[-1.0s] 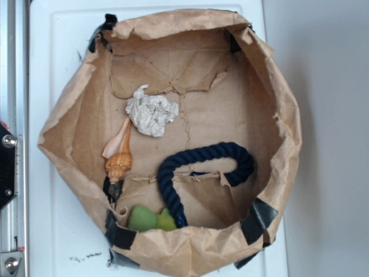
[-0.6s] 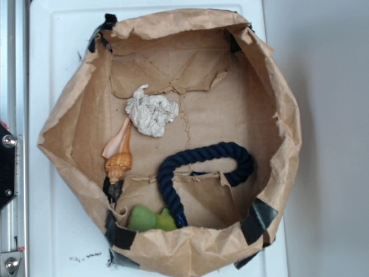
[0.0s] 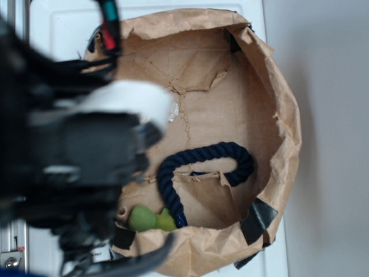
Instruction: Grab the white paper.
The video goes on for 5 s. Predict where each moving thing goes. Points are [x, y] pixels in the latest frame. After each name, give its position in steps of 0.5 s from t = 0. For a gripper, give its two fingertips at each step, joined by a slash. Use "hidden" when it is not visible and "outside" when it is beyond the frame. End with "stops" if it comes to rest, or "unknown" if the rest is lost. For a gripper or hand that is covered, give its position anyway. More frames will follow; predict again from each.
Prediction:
black robot gripper: [86, 130]/[84, 214] [132, 89]/[123, 165] [122, 66]/[112, 137] [127, 70]/[116, 140] [135, 72]/[125, 138] [156, 77]/[147, 133] [153, 84]/[144, 135] [144, 91]/[135, 140] [141, 93]/[133, 142] [145, 96]/[139, 136] [148, 98]/[145, 130]

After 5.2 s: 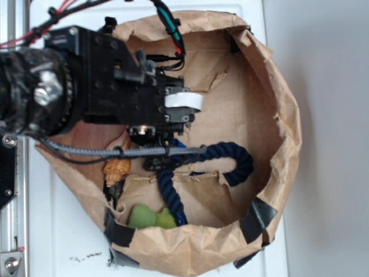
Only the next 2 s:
crumpled white paper: hidden hidden [154, 110] [158, 107] [162, 105]
black robot gripper: [150, 99]/[147, 128] [153, 97]/[150, 126] [157, 95]/[153, 125] [163, 91]/[159, 123] [168, 88]/[164, 122]

